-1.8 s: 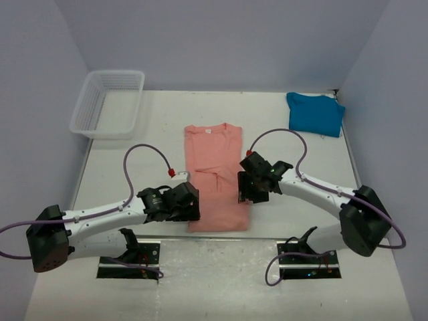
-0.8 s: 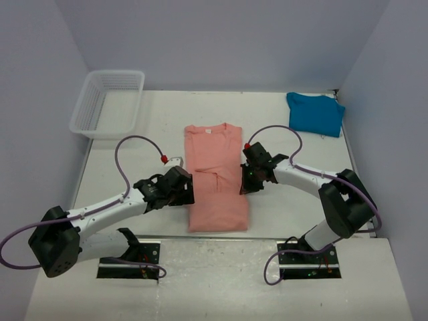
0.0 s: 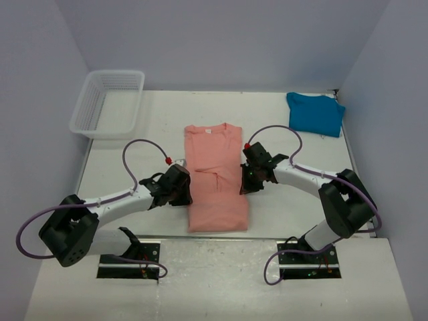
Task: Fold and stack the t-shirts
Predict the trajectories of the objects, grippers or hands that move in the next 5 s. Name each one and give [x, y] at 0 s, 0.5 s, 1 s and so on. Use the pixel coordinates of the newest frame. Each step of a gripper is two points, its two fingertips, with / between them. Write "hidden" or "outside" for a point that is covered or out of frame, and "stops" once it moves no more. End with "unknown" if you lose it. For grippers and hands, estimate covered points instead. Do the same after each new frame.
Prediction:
pink t-shirt: [215, 178] [215, 178] [215, 177] [215, 175] [214, 172] stops
robot's left gripper: [187, 201]/[191, 201] [192, 195]/[192, 195] [197, 186]/[197, 186] [195, 177]/[195, 177] [189, 171]/[189, 171] [189, 172]/[189, 172] [180, 155]/[197, 156] [166, 168]/[188, 166] [156, 169]/[176, 164] [157, 182]/[179, 177] [173, 201]/[193, 200]
robot's right gripper: [241, 193]/[241, 193] [242, 193]/[242, 193] [237, 184]/[237, 184] [229, 171]/[229, 171] [236, 167]/[236, 167] [236, 167]/[238, 167] [232, 152]/[240, 151] [239, 162]/[247, 161] [240, 167]/[248, 166] [240, 191]/[250, 190] [239, 210]/[249, 211]

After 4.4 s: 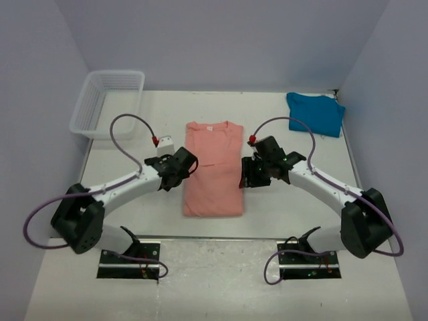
robot's left gripper: [155, 177]/[177, 171] [172, 197]/[191, 195] [175, 206]/[195, 206] [176, 206]/[195, 206] [179, 206]/[198, 207] [177, 209]/[196, 209] [174, 208]/[191, 207] [182, 211]/[194, 209] [188, 213]/[191, 213] stops
robot's right gripper: [240, 186]/[250, 185] [239, 209]/[249, 210] [235, 211]/[245, 213] [227, 211]/[236, 213] [231, 213]/[234, 214] [233, 214]/[233, 214] [232, 214]/[232, 214] [232, 214]/[232, 214] [232, 214]/[232, 214] [231, 214]/[231, 214] [237, 214]/[237, 214]

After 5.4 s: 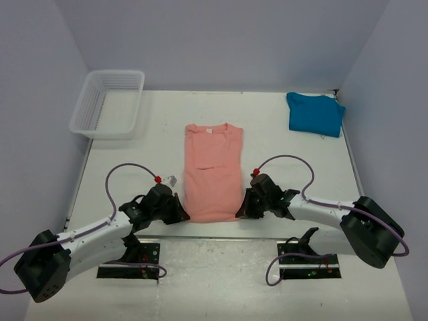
pink t-shirt: [213, 173] [214, 176] [215, 178] [215, 162] [214, 148] [213, 139] stops
robot's left gripper: [188, 217]/[188, 217] [187, 219]/[187, 219] [186, 219]/[186, 219] [193, 177]/[193, 177] [195, 138]/[195, 138] [188, 126]/[205, 123] [193, 99]/[196, 99] [220, 136]/[220, 136] [222, 134]/[222, 134] [221, 117]/[221, 117] [213, 108]/[213, 108]
robot's right gripper: [237, 216]/[237, 216] [238, 219]/[238, 219] [238, 222]/[238, 222] [240, 178]/[240, 178] [234, 141]/[234, 141] [228, 127]/[242, 128] [244, 113]/[245, 113] [220, 142]/[220, 142] [219, 147]/[219, 147] [221, 150]/[221, 150] [221, 152]/[221, 152]

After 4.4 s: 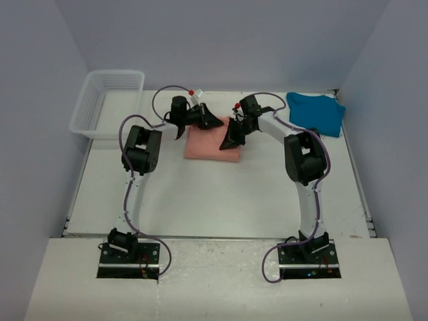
pink t-shirt: [213, 139] [213, 139] [214, 139] [215, 141] [217, 143] [217, 143] [217, 143] [217, 143] [217, 143] [217, 147] [213, 156]
robot's left gripper: [223, 124]/[223, 124] [214, 109]/[214, 109] [211, 114]/[211, 114] [210, 116]/[210, 116] [209, 123]/[209, 123] [209, 123]/[209, 123] [210, 91]/[210, 91] [229, 128]/[229, 128] [233, 137]/[233, 137] [230, 142]/[230, 142] [226, 156]/[226, 156]
robot's right gripper: [221, 149]/[221, 149] [221, 152]/[221, 152] [213, 116]/[213, 116] [226, 132]/[226, 132] [230, 125]/[230, 125] [232, 119]/[235, 123] [238, 100]/[239, 100] [230, 139]/[230, 139] [225, 145]/[225, 145] [224, 161]/[224, 161] [218, 180]/[218, 180]

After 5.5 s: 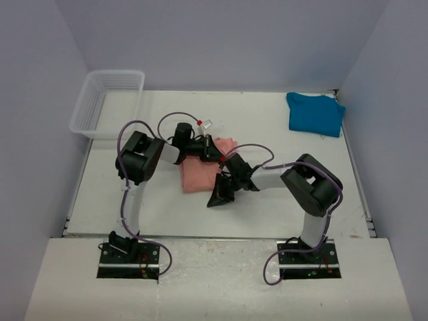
robot's left gripper: [225, 160]/[225, 160] [227, 141]/[231, 141] [225, 130]/[233, 131] [211, 152]/[213, 152] [192, 156]/[211, 155] [190, 153]/[210, 152] [199, 157]/[210, 157] [207, 163]/[207, 163] [207, 167]/[207, 167] stops
robot's right gripper: [208, 206]/[208, 206] [202, 185]/[214, 183] [230, 161]/[246, 162] [234, 160]/[248, 163] [233, 164]/[246, 167] [232, 164]/[245, 168] [231, 164]/[244, 168] [231, 164]/[244, 168] [231, 162]/[245, 166] [231, 161]/[246, 166] [219, 165]/[234, 170]

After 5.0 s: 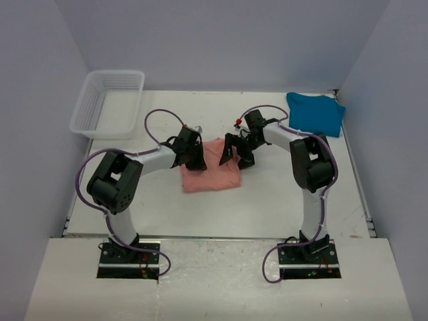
pink t-shirt: [209, 165] [206, 166] [203, 167] [204, 167] [225, 149] [253, 121] [277, 108] [287, 104] [297, 98] [300, 99] [304, 100]
robot's left gripper: [206, 167]/[206, 167] [205, 168]/[205, 168] [204, 169]/[204, 169] [204, 160]/[204, 160] [204, 162]/[204, 162] [202, 172]/[202, 172] [203, 175]/[203, 175] [204, 177]/[204, 177] [204, 181]/[204, 181] stops
robot's right gripper: [220, 164]/[235, 170] [217, 168]/[225, 171] [219, 171]/[220, 172] [221, 169]/[223, 169] [242, 149]/[244, 148] [265, 118]/[267, 118] [287, 106]/[290, 105] [300, 101]/[302, 101] [307, 92]/[310, 92] [313, 96]/[315, 96] [319, 99]/[321, 99]

